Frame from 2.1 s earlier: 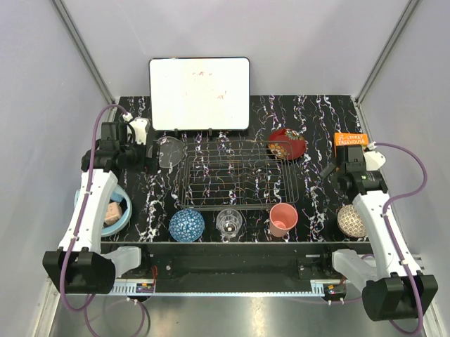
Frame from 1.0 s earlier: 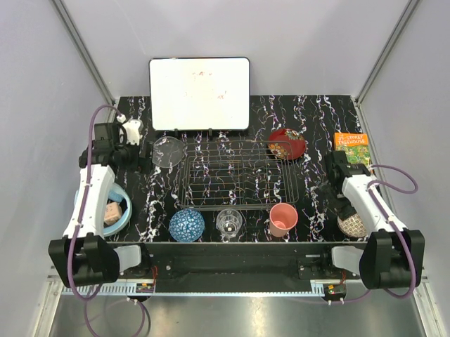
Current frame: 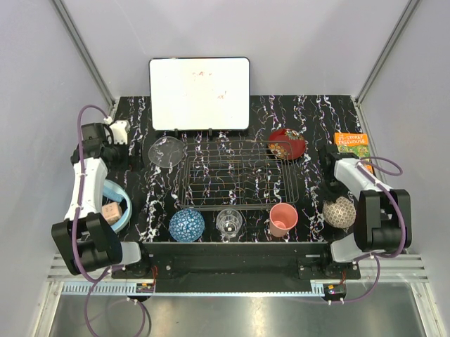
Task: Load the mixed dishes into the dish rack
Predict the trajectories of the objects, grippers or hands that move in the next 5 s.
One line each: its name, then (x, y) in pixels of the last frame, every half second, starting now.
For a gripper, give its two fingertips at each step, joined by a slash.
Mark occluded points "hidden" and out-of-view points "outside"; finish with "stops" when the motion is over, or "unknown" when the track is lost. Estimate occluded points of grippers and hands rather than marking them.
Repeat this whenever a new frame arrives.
brown patterned bowl: (340, 212) (324, 184) (310, 172) (310, 172) (309, 173) (309, 175) (314, 170) (321, 154) hidden hidden hidden
robot's left gripper: (120, 165)/(143, 166) (120, 167)/(143, 167) (120, 166)/(143, 167) (119, 166)/(143, 167) (127, 162)/(149, 162) (135, 161)/(156, 162) (148, 168)/(169, 172) (160, 173)/(180, 180) (159, 171)/(179, 179) (155, 166)/(175, 175) (155, 167)/(175, 186)
robot's right gripper: (329, 202)/(330, 203) (314, 177)/(314, 178) (293, 160)/(309, 173) (308, 157)/(324, 171) (312, 182)/(326, 196) (317, 186)/(322, 193) (326, 184)/(326, 184) (327, 150)/(327, 150) (298, 139)/(298, 139) (284, 144)/(284, 144) (277, 153)/(278, 153)

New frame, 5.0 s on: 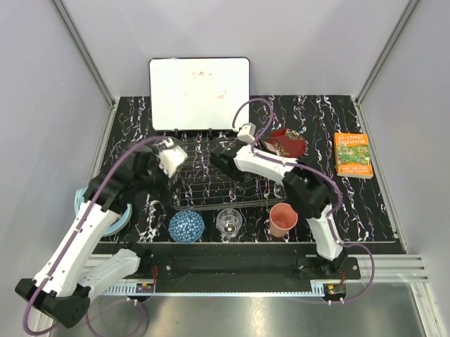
robot's left gripper: (157, 170)/(176, 191) (167, 199)/(177, 223) (172, 201)/(180, 226) (183, 201)/(187, 228) (186, 205)/(191, 232) (180, 185)/(192, 206) (182, 177)/(195, 199) (188, 222)/(188, 248) (200, 230)/(198, 255) (201, 228)/(201, 246) (200, 232)/(200, 233)
robot's right gripper: (276, 154)/(277, 154) (263, 156)/(280, 158) (287, 135)/(314, 147) (290, 150)/(317, 161) (289, 155)/(316, 165) (292, 158)/(319, 169) (293, 161)/(320, 172) (293, 163)/(320, 173) (293, 163)/(320, 173) (296, 161)/(323, 173) (299, 161)/(327, 173)

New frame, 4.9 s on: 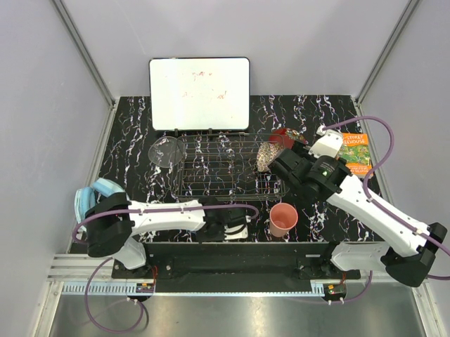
blue and red patterned bowl: hidden hidden (238, 147) (248, 143) (265, 165) (271, 178) stops
robot's left gripper: (200, 234)/(200, 235) (200, 224)/(200, 224) (211, 187)/(211, 188) (248, 139)/(249, 138) (267, 156)/(267, 156) (275, 168)/(275, 167) (275, 173)/(276, 172) (269, 181)/(277, 176) (265, 181)/(281, 174) (231, 126)/(249, 133) (156, 119)/(181, 130)
robot's right gripper: (299, 161)/(326, 173) (299, 161)/(327, 173) (296, 162)/(323, 174) (311, 163)/(337, 178) (309, 161)/(335, 175) (314, 158)/(340, 174) (322, 161)/(347, 177) (323, 161)/(349, 177) (313, 160)/(339, 175) (325, 144)/(343, 164) (298, 141)/(310, 159)

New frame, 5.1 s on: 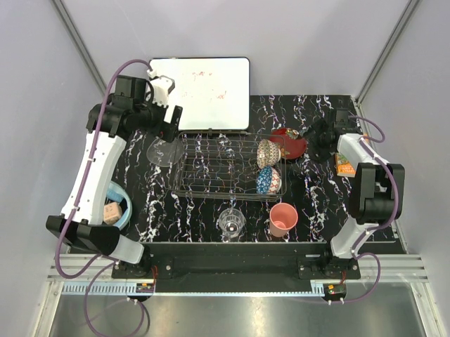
red floral plate: (288, 144) (288, 144) (288, 144) (288, 143) (286, 140) (296, 140) (307, 134) (287, 111) (257, 109) (240, 135) (235, 141)
robot's left gripper: (153, 123)/(177, 134) (147, 134)/(172, 145) (145, 140)/(170, 151) (140, 141)/(166, 151) (139, 151)/(165, 162) (139, 155)/(164, 166) (138, 155)/(163, 166) (138, 157)/(163, 168) (138, 159)/(163, 170) (139, 162)/(163, 173) (139, 163)/(163, 174)
robot's right gripper: (298, 140)/(310, 157) (296, 144)/(308, 161) (297, 143)/(305, 158) (298, 147)/(302, 155) (299, 152)/(299, 152) (309, 149)/(309, 149) (322, 140)/(322, 140) (319, 105)/(319, 105) (274, 103)/(274, 103) (250, 129)/(250, 129) (242, 135)/(242, 135)

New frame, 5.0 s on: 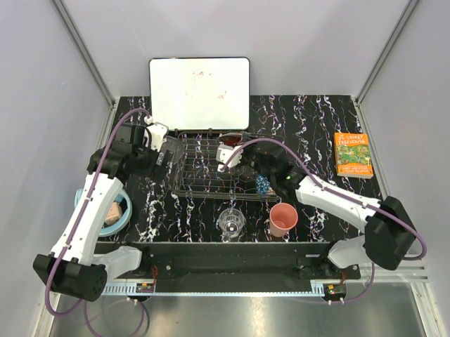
red floral plate: (236, 140) (232, 145) (238, 140) (239, 146) (239, 149) (240, 150) (242, 150) (243, 147) stops
robot's left gripper: (139, 163)/(163, 174) (140, 164)/(163, 175) (140, 164)/(164, 175) (140, 164)/(163, 175) (139, 164)/(163, 175) (139, 164)/(163, 174) (131, 155)/(155, 161) (137, 140)/(157, 143) (144, 146)/(160, 145) (152, 151)/(159, 151) (153, 158)/(153, 158)
robot's right gripper: (243, 135)/(243, 135) (238, 140)/(238, 140) (245, 134)/(245, 134) (247, 140)/(247, 140) (245, 144)/(245, 144) (249, 148)/(251, 143) (255, 141)/(270, 122) (264, 125)/(291, 112) (270, 135)/(298, 124) (271, 137)/(299, 126) (273, 139)/(301, 129)

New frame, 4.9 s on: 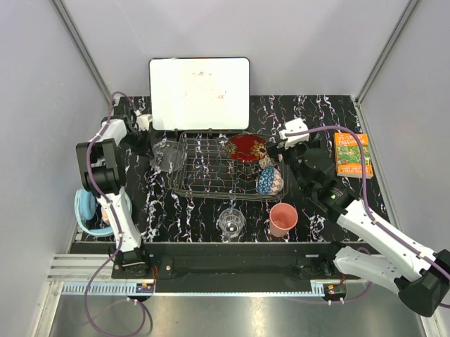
clear glass plate: (168, 156) (158, 143) (189, 148) hidden hidden hidden (243, 173) stops
robot's left gripper: (153, 157)/(154, 157) (132, 135)/(133, 135) (178, 136)/(178, 136) (227, 146)/(227, 146) (245, 150)/(245, 150) (249, 150)/(249, 151) (247, 164)/(247, 165) (248, 153)/(247, 171) (203, 127)/(214, 155) (164, 130)/(181, 155) (151, 133)/(172, 156)
robot's right gripper: (273, 139)/(300, 128) (274, 141)/(302, 131) (285, 137)/(315, 131) (299, 138)/(329, 138) (297, 143)/(327, 142) (300, 146)/(330, 145) (300, 146)/(330, 145) (298, 146)/(328, 146) (294, 162)/(314, 164) (270, 200)/(289, 199) (258, 221)/(275, 217)

